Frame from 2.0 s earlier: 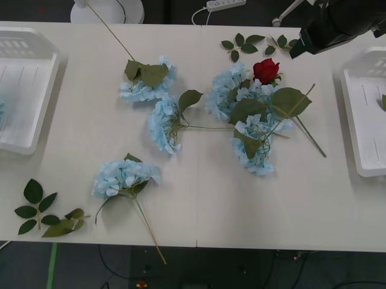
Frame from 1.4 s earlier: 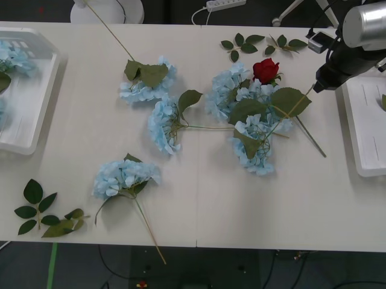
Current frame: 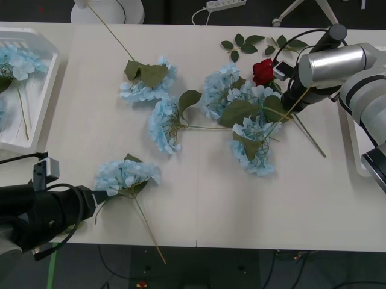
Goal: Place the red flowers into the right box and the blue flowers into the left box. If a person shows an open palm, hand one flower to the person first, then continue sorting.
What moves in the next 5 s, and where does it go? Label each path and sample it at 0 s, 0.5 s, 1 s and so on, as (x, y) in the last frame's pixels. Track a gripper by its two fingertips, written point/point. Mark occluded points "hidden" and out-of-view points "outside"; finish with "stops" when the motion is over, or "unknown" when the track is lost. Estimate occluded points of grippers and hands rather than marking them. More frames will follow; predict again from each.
red rose: (282, 98) (282, 98) (284, 96) (309, 66) (328, 42) hidden hidden hidden (377, 94) (375, 95) hidden
blue hydrangea: (128, 190) (128, 190) (128, 190) (128, 190) (127, 189) (112, 177) (66, 120) (21, 63) hidden hidden hidden
left gripper: (107, 194)/(104, 197) (139, 222)/(129, 225) (145, 205)/(125, 207) (139, 203)/(128, 204) (132, 201)/(129, 202) (116, 188)/(113, 188) (65, 131)/(62, 131) (14, 73)/(11, 74) outside outside outside
right gripper: (288, 112)/(282, 98) (291, 114)/(283, 98) (288, 107)/(285, 103) (314, 81)/(312, 78) (335, 61)/(334, 58) outside outside outside outside (380, 73)/(385, 67) (333, 83)/(347, 87)

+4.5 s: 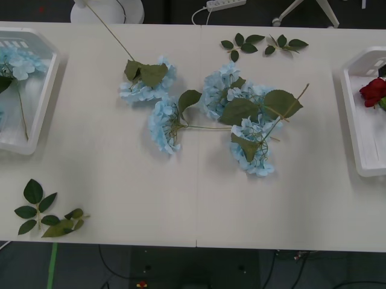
blue hydrangea: (142, 70) (142, 70) (142, 70) (142, 70) (142, 70) (142, 70) (142, 70) (139, 71) (121, 85) (87, 114) (81, 135)
blue hydrangea: (259, 106) (259, 106) (259, 106) (260, 106) (262, 107) (264, 108) (283, 83) (295, 35) (283, 12) (270, 9) (221, 18)
blue hydrangea: (259, 141) (259, 141) (259, 141) (258, 141) (257, 140) (255, 140) (261, 140) (274, 137) (287, 138) (302, 137) (303, 137)
left gripper: outside outside outside (76, 39)/(59, 38) (95, 31)/(78, 34) (114, 23)/(96, 30) (125, 24)/(105, 34) (116, 30)/(109, 33) (97, 41)/(94, 44) (60, 67)/(57, 70) (49, 81)/(46, 85)
right gripper: (380, 73)/(385, 67) (333, 83)/(347, 87) (285, 93)/(310, 106) (248, 102)/(278, 121) (251, 110)/(270, 121) (254, 118)/(262, 121) (278, 93)/(283, 95) (293, 41)/(297, 45) (285, 8)/(288, 13) outside outside

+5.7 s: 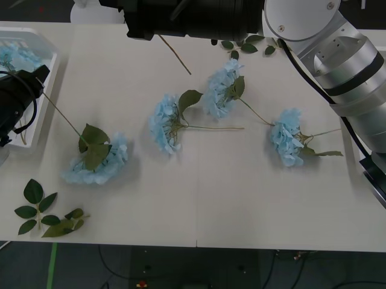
blue hydrangea: (130, 9) (75, 6) (77, 6) (76, 8) (75, 9) (74, 11) (76, 12) (78, 12) (80, 12) (79, 13) (65, 20)
left gripper: (46, 69)/(41, 75) (52, 61)/(46, 70) (60, 72)/(48, 88) (73, 93)/(56, 104) (86, 114)/(63, 119) (158, 93)/(135, 106) (189, 73)/(163, 84) (192, 54)/(166, 64) (181, 51)/(166, 58) (176, 52)/(169, 57) (158, 59)/(151, 64)
right gripper: (100, 1)/(104, 5) (90, 8)/(94, 14) (91, 8)/(95, 14) (91, 11)/(95, 16) (91, 13)/(95, 19) (91, 16)/(95, 22) (93, 17)/(97, 23) (96, 18)/(100, 23) (98, 18)/(103, 23) (99, 19)/(111, 24) (125, 32)/(145, 28)

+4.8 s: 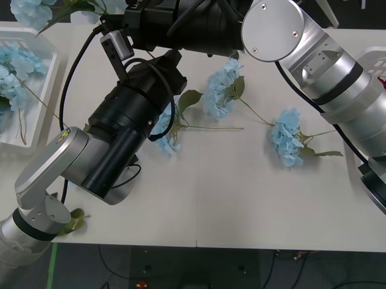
blue hydrangea: (77, 15) (46, 28) (27, 36) hidden hidden hidden (3, 58) stops
left gripper: (176, 52)/(169, 57) (130, 69)/(123, 73) (103, 78)/(96, 83) outside outside outside outside outside (68, 126)/(50, 132) (84, 157)/(65, 155) (60, 163)/(40, 147)
right gripper: (101, 19)/(122, 25) (162, 52)/(179, 31) (219, 78)/(231, 42) (271, 95)/(277, 62) (323, 111)/(322, 82) (344, 125)/(340, 97) (344, 136)/(339, 107) (335, 143)/(331, 118) (329, 144)/(326, 124) (326, 140)/(324, 129) (325, 136)/(324, 130)

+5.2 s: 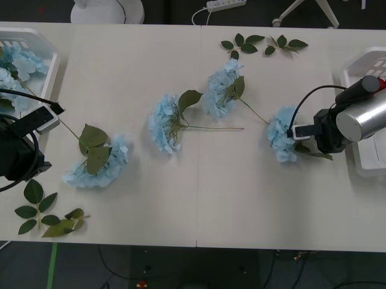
blue hydrangea: (87, 151) (87, 151) (87, 150) (88, 149) (87, 148) (83, 135) (56, 91) (21, 42) hidden hidden hidden
blue hydrangea: (300, 135) (273, 84) (229, 33) (210, 30) (190, 26) (183, 23) (180, 22) (178, 21) (176, 20) stops
left gripper: (50, 165)/(30, 144) (54, 149)/(27, 126) (75, 145)/(47, 133) (73, 133)/(56, 144) (71, 132)/(63, 137) (51, 126)/(49, 129) (33, 119)/(31, 122) outside outside outside outside
right gripper: (324, 134)/(323, 131) (280, 108)/(283, 111) (226, 63)/(229, 68) (198, 53)/(201, 57) (176, 46)/(179, 50) (169, 44)/(173, 47) (165, 41)/(169, 44) (162, 37)/(165, 41) (159, 36)/(163, 39) (157, 34)/(161, 38) (156, 34)/(160, 37)

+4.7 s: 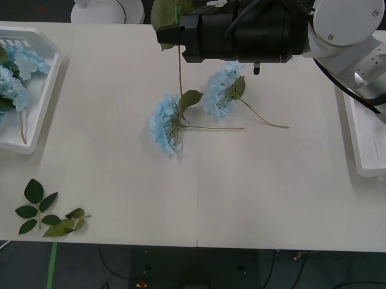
blue hydrangea: (175, 19) (175, 19) (174, 19) (173, 19) (172, 20) (172, 21) (173, 21) (174, 21) (175, 21) (165, 21) (133, 20)
left gripper: outside outside outside (78, 144)/(54, 136) (133, 125)/(111, 120) (183, 103)/(158, 104) (207, 88)/(179, 95) (209, 79)/(188, 89) (205, 78)/(194, 86) (201, 77)/(193, 83) (174, 65)/(166, 72)
right gripper: (156, 34)/(160, 37) (156, 34)/(160, 37) (155, 32)/(159, 36) (154, 32)/(157, 36) (153, 35)/(156, 39) (153, 37)/(157, 40) (155, 37)/(158, 41) (156, 37)/(160, 41) (158, 38)/(161, 41) (153, 42)/(167, 34) (174, 58)/(194, 38)

